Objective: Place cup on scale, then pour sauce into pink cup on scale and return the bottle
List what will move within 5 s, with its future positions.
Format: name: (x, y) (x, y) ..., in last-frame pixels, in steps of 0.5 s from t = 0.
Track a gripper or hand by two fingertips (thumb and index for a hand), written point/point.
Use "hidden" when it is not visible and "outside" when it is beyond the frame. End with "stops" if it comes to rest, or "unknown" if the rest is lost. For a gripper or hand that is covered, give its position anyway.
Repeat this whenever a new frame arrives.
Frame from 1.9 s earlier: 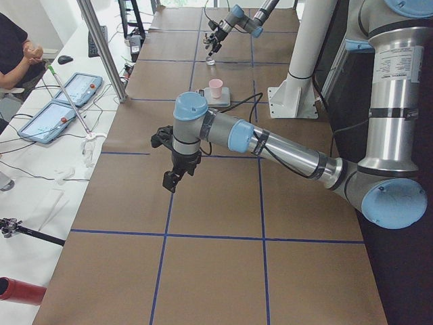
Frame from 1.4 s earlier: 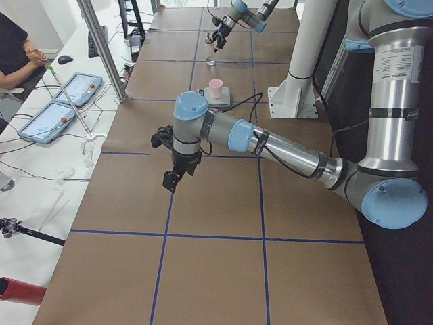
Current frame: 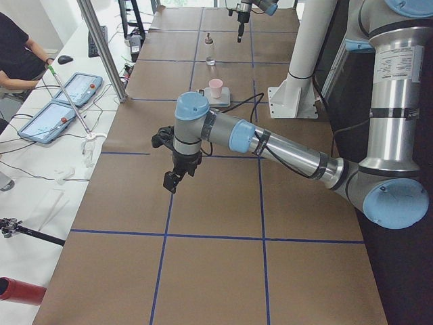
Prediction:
human hand on the right: (47, 64)/(50, 67) (47, 64)/(50, 68) (47, 65)/(51, 68) (47, 65)/(51, 68) (47, 65)/(51, 68) (47, 65)/(51, 68) (47, 65)/(51, 68) (47, 65)/(51, 68) (51, 60)/(55, 61) (54, 56)/(58, 54) (55, 53)/(60, 52)
robot's left gripper: (173, 191)/(190, 176) (176, 196)/(193, 180) (179, 200)/(196, 183) (186, 213)/(201, 195) (187, 213)/(202, 195) (188, 213)/(203, 195) (188, 213)/(203, 195) (190, 219)/(205, 201) (196, 235)/(208, 215) (200, 247)/(213, 226) (193, 241)/(207, 220)
robot's right gripper: (240, 43)/(239, 40) (247, 33)/(248, 31) (240, 21)/(242, 22) (225, 12)/(229, 14) (205, 3)/(210, 5) outside (201, 1)/outside (212, 3)/outside (215, 5)/outside stops

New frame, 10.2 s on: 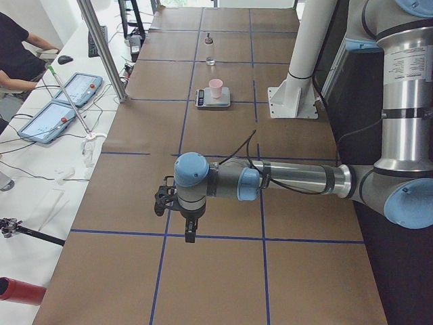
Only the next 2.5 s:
robot's left gripper: (192, 238)/(195, 213) (191, 237)/(195, 213) (191, 236)/(195, 211) (192, 227)/(196, 203) (195, 230)/(197, 205) (193, 239)/(196, 215)

